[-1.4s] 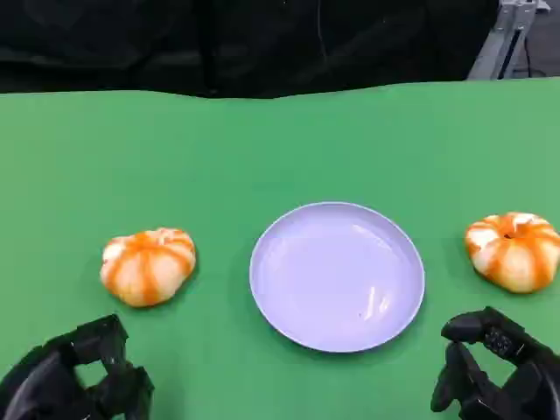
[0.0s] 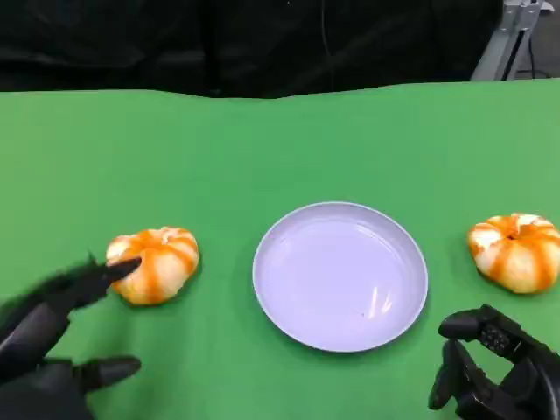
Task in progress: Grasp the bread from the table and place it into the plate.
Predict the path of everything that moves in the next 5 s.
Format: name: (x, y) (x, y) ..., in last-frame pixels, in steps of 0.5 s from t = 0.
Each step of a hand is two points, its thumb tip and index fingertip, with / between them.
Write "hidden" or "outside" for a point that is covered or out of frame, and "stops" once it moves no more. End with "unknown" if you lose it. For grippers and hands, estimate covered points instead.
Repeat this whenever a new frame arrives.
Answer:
orange-striped round bread: (150, 266) (150, 266) (150, 266) (150, 266) (155, 264) (175, 232) (229, 191) (300, 225) (331, 264) (337, 279) (340, 286)
left black robot hand: (137, 364)/(139, 262) (155, 318)/(169, 219) (158, 302)/(155, 236) (164, 296)/(162, 236) (164, 288)/(166, 239) (176, 263)/(180, 209) (220, 230)/(229, 167) (287, 266)/(302, 202) (313, 303)/(339, 243) (323, 302)/(345, 224) (306, 239)/(318, 183)
right black robot hand: (434, 406)/(440, 330) (432, 405)/(438, 329) (430, 409)/(436, 332) (426, 411)/(432, 334) (425, 412)/(431, 335) (425, 411)/(432, 334) (426, 407)/(433, 331) (423, 406)/(430, 329) (418, 405)/(426, 328) stops

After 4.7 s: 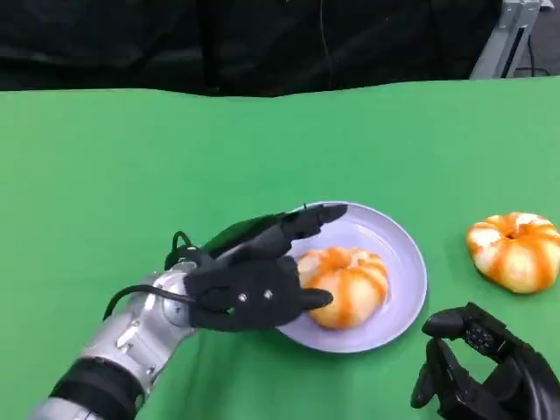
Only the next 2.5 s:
left black robot hand: (330, 298)/(346, 208) (285, 238)/(290, 192) (219, 333)/(198, 275) (158, 406)/(129, 341) (155, 409)/(126, 345) (152, 411)/(123, 348)
right black robot hand: (417, 404)/(424, 328) (415, 404)/(423, 328) (421, 407)/(428, 330) (434, 413)/(441, 336) (436, 413)/(444, 336) (438, 412)/(446, 335)

